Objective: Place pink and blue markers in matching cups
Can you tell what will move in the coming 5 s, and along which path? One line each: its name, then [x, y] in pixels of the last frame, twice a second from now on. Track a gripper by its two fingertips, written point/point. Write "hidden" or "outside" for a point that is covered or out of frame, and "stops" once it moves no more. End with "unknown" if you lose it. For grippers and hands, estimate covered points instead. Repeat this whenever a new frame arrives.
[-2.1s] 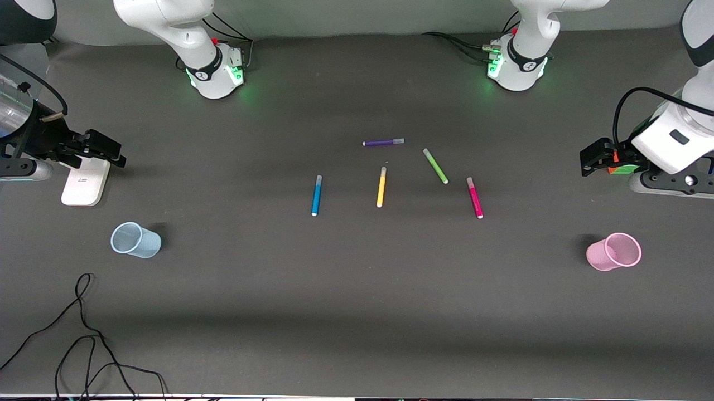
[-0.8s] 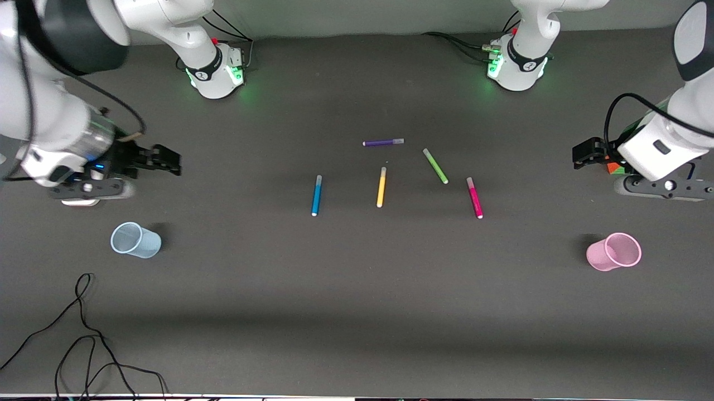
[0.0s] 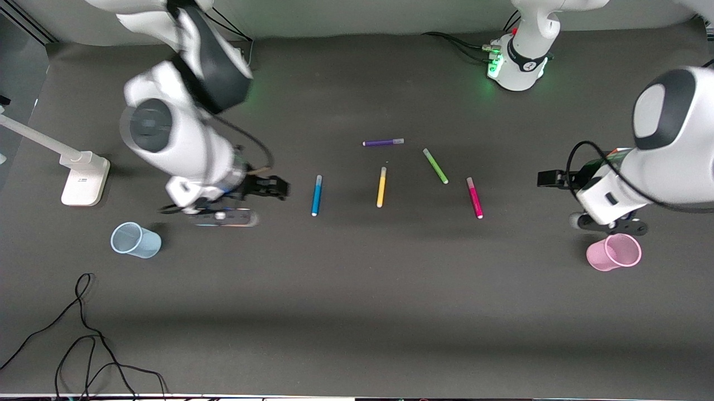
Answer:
pink marker: [475, 197] [475, 197] [475, 197] [475, 197] [475, 197] [475, 197] [475, 197] [475, 196] [508, 203] [553, 214] [595, 224]
robot's left gripper: [541, 182]/[578, 186] [515, 196]/[549, 198] [490, 201]/[520, 202] [477, 201]/[505, 202] [471, 201]/[499, 202] [462, 201]/[489, 201] [460, 200]/[486, 200] [468, 201]/[478, 201] [475, 204]/[480, 204] [530, 208]/[537, 208] [596, 228]/[604, 231]
robot's right gripper: [243, 196]/[280, 196] [287, 210]/[320, 212] [290, 213]/[319, 216] [299, 211]/[326, 214] [299, 211]/[322, 214] [306, 212]/[317, 214] [309, 213]/[314, 214] [300, 214]/[306, 215] [260, 224]/[266, 225] [194, 225]/[202, 226] [127, 236]/[136, 237]

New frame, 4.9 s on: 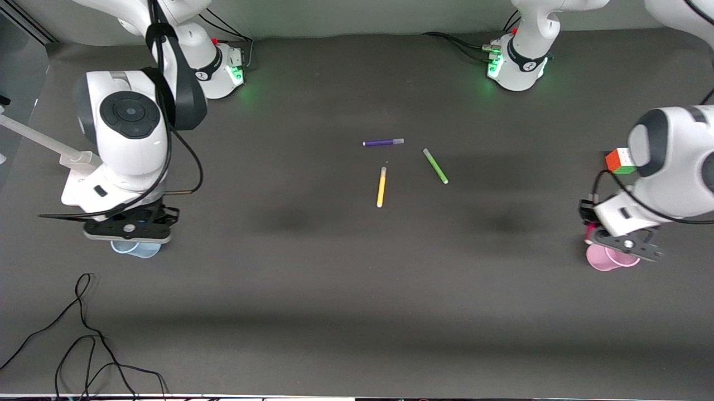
blue marker: hidden hidden hidden hidden [102, 267] [106, 260] [111, 254] [116, 248] [122, 243] [128, 243] [135, 244]
pink marker: [592, 223] [611, 234] [625, 239] hidden [668, 251] [660, 249] [649, 248] [636, 250] [623, 252] [620, 253] hidden
robot's left gripper: [588, 223]/[595, 225] [619, 239]/[626, 242] [631, 236]/[637, 240] [659, 247]/[665, 253] [648, 253]/[652, 259] [642, 247]/[646, 253] [629, 245]/[634, 251] [632, 244]/[636, 250] [627, 239]/[639, 255] [633, 240]/[652, 262] [646, 226]/[680, 246]
robot's right gripper: [136, 234]/[146, 234] [86, 255]/[96, 256] [75, 277]/[85, 277] [90, 279]/[99, 279] [90, 277]/[98, 279] [86, 273]/[93, 277] [98, 258]/[104, 263] [99, 253]/[104, 258] [104, 250]/[109, 255] [104, 249]/[109, 255] [101, 241]/[120, 261]

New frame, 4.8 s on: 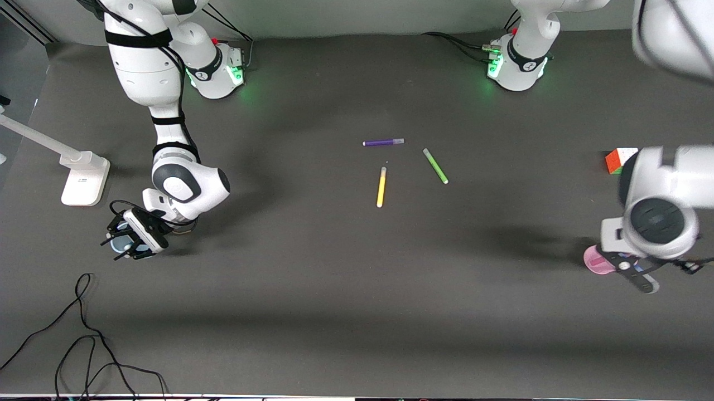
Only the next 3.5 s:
robot's left gripper: [648, 239]/[676, 260] [642, 199]/[690, 223] [645, 198]/[696, 222] [611, 190]/[661, 202] [586, 192]/[635, 197] [582, 186]/[630, 191] [585, 180]/[633, 184] [580, 174]/[628, 178]
robot's right gripper: [102, 246]/[114, 258] [99, 242]/[124, 266] [99, 250]/[132, 269] [118, 241]/[156, 255] [122, 209]/[162, 214] [102, 174]/[143, 173] [73, 167]/[115, 161] [77, 168]/[119, 163]

